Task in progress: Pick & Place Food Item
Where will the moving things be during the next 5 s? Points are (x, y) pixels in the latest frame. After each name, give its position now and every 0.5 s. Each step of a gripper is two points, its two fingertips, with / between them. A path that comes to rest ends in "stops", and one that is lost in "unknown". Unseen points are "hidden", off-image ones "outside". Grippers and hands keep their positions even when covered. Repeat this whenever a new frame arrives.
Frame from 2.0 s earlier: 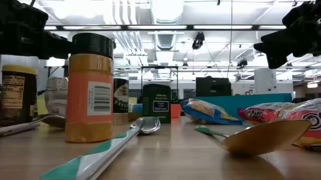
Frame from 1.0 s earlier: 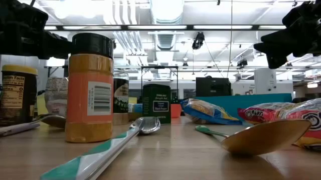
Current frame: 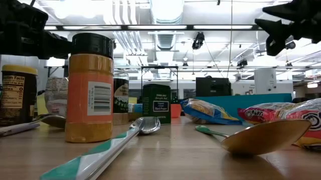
robot's right gripper: (261, 10)/(254, 20) outside outside (223, 18)/(220, 27) (208, 41)/(206, 47) (183, 44)/(178, 46) (185, 62)/(176, 57) (183, 86)/(174, 76) (188, 110)/(177, 97) (197, 125)/(182, 110) (195, 123)/(187, 113)

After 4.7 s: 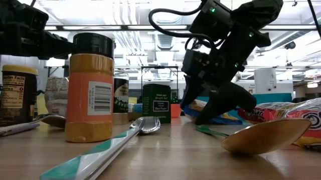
blue ramen packet: (209, 112) (208, 111) (208, 110) (215, 87) (224, 59) (224, 70) (222, 91) (218, 101) stops
robot's right gripper: (197, 126)/(183, 111) (193, 119)/(188, 113) (186, 111)/(185, 110) (187, 77)/(187, 76) (205, 42)/(205, 41) (216, 64)/(217, 64) (210, 88)/(211, 87) (207, 90)/(211, 89) (202, 71)/(208, 72) (212, 55)/(212, 61) (225, 80)/(222, 84)

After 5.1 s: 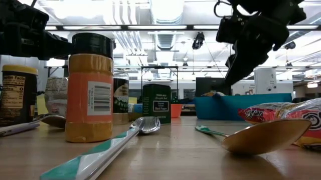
dark red ramen packet: (269, 114) (269, 114) (269, 114) (269, 114) (267, 112) (264, 105) (256, 80) (253, 66) (256, 82) (259, 97) hidden
robot's right gripper: (226, 86)/(223, 90) (240, 103)/(237, 107) (248, 117)/(244, 119) (251, 123)/(248, 124) (248, 122)/(247, 122) (236, 107)/(236, 107) (223, 59)/(223, 59) (235, 49)/(236, 49) (242, 66)/(242, 66) (246, 88)/(247, 88) (241, 86)/(248, 86)

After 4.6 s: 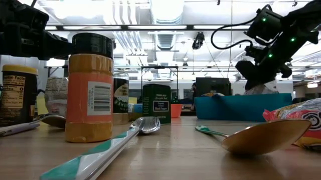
pink and yellow ramen packet: (302, 123) (302, 123) (302, 123) (302, 123) (302, 123) (302, 123) (302, 123) (303, 123) (303, 123) (304, 123) (292, 107)
robot's right gripper: (245, 88)/(247, 88) (239, 84)/(246, 84) (222, 65)/(227, 70) (228, 48)/(229, 56) (246, 77)/(246, 86) (247, 80)/(251, 88) (275, 100)/(275, 105) (274, 118)/(273, 121) (286, 131)/(284, 133) (286, 132)/(286, 132) (262, 107)/(262, 107)

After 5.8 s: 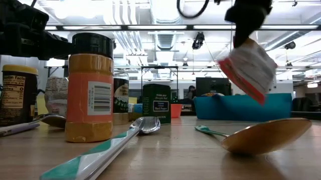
pink and yellow ramen packet: (249, 70) (239, 61) (231, 59) (230, 82) (230, 91) stops
robot's right gripper: (235, 45)/(235, 45) (222, 18)/(222, 17) (227, 40)/(227, 40) (228, 66)/(228, 66) (229, 76)/(232, 75) (219, 72)/(230, 69) (204, 55)/(214, 52) (189, 44)/(196, 43) (175, 10)/(176, 14) (170, 16)/(172, 22) (130, 23)/(136, 27)

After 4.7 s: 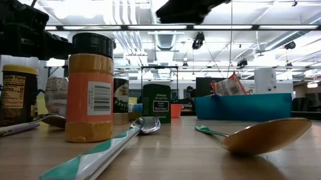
orange spice jar with black lid: (91, 89) (91, 89) (91, 89) (91, 89) (91, 89) (91, 89) (91, 88) (90, 88) (83, 87) stops
robot's right gripper: (155, 17)/(159, 22) (114, 30)/(121, 35) (96, 46)/(102, 50) (84, 63)/(91, 66) (79, 65)/(87, 68) (75, 71)/(84, 73) (76, 76)/(85, 76) (75, 69)/(82, 67) (74, 80)/(81, 79) (76, 83)/(83, 81) (81, 83)/(82, 83)

